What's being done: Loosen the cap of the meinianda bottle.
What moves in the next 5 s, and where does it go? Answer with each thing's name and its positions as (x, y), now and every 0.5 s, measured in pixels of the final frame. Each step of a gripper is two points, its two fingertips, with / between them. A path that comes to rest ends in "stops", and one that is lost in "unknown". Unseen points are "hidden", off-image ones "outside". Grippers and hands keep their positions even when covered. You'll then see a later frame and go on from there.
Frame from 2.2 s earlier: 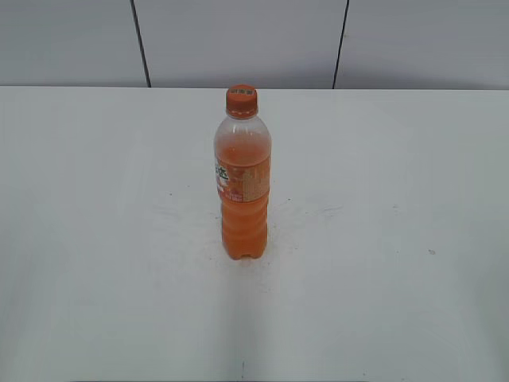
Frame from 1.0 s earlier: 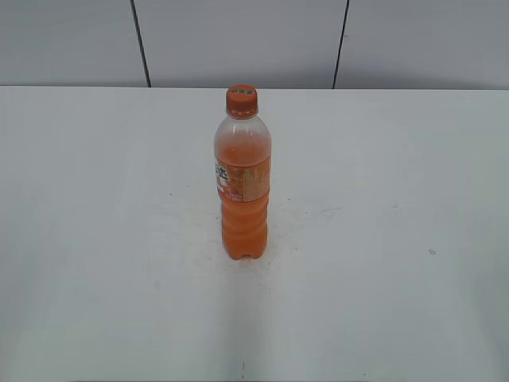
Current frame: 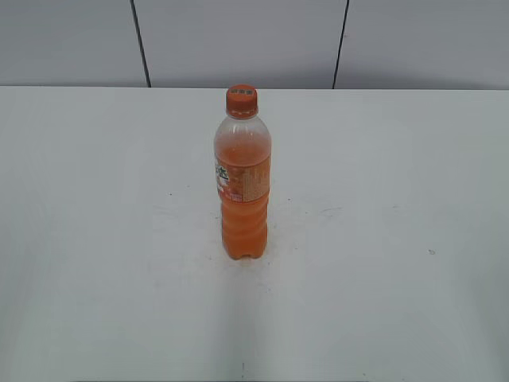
robot's left gripper: outside outside outside outside (44, 41)/(61, 50) (139, 149)/(144, 166) (194, 186)/(197, 215) (223, 182)/(227, 212) (247, 197)/(251, 228) (252, 190)/(257, 217) (252, 194)/(256, 217)

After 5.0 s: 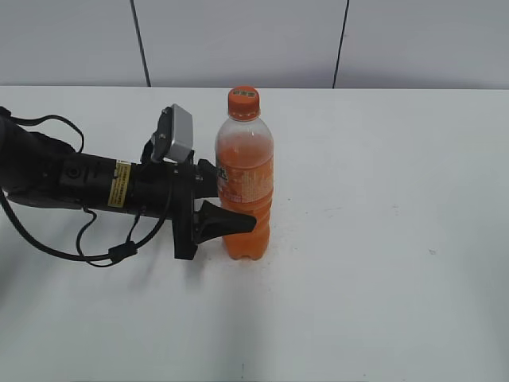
robot's right gripper: outside outside (507, 26)/outside (280, 70)/(318, 56) (221, 94)/(258, 77) (225, 99)/(261, 82) (233, 101)/(263, 86) (234, 103)/(254, 92) (239, 110)/(246, 91) (246, 112)/(238, 90) (223, 85)/(235, 43)

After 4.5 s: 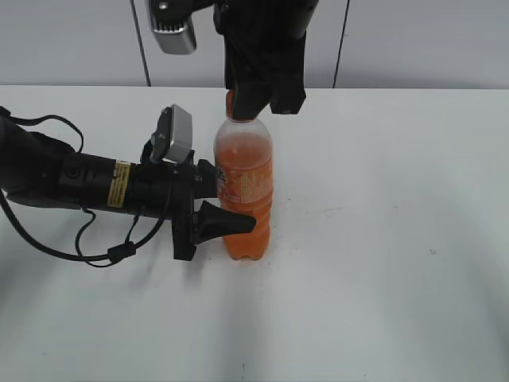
robot's right gripper: (246, 111)/(238, 90) (225, 87)/(234, 46) (218, 79)/(261, 64) (225, 99)/(266, 86) (236, 105)/(257, 95) (246, 103)/(245, 89) (244, 98)/(242, 81) (223, 80)/(260, 67) (226, 108)/(263, 96) (234, 109)/(255, 98) (248, 113)/(242, 91)

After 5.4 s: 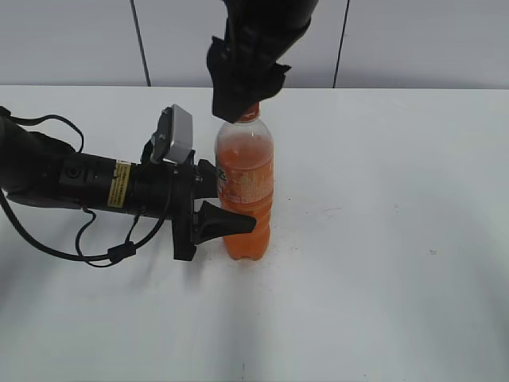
robot's right gripper: (228, 108)/(243, 65) (234, 76)/(283, 62) (231, 106)/(267, 94) (241, 111)/(250, 92) (248, 111)/(243, 89) (215, 79)/(242, 40) (221, 80)/(270, 70) (225, 97)/(262, 89) (234, 104)/(257, 96) (247, 111)/(243, 89) (244, 118)/(244, 70)

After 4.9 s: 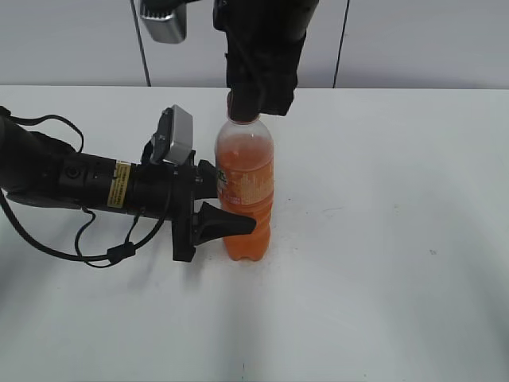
orange bottle cap: (243, 102) (243, 102) (244, 102) (245, 102) (243, 102) (246, 101) (338, 117) (430, 133) (455, 168) (415, 213) (408, 216)
robot's right gripper: (246, 113)/(242, 85) (228, 73)/(261, 54) (224, 106)/(260, 96) (234, 109)/(256, 100) (246, 115)/(241, 93) (246, 107)/(241, 84) (284, 25)/(305, 11) (466, 62)/(491, 60) (421, 198)/(441, 198) (402, 217)/(421, 217) (391, 217)/(431, 215)

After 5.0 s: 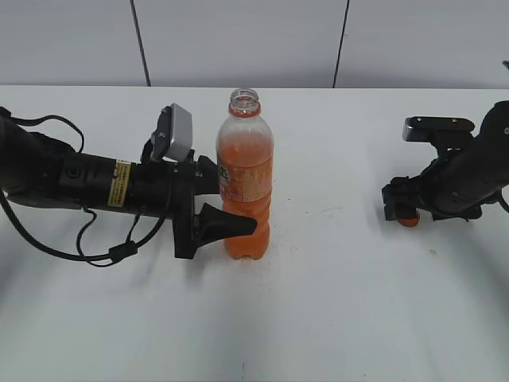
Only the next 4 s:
robot's left gripper: (251, 190)/(256, 217) (196, 210)/(193, 241) (80, 80)/(104, 107) outside outside outside stops
robot's right gripper: (390, 217)/(430, 215) (392, 204)/(433, 202) (416, 124)/(458, 110) (488, 86)/outside outside outside outside stops

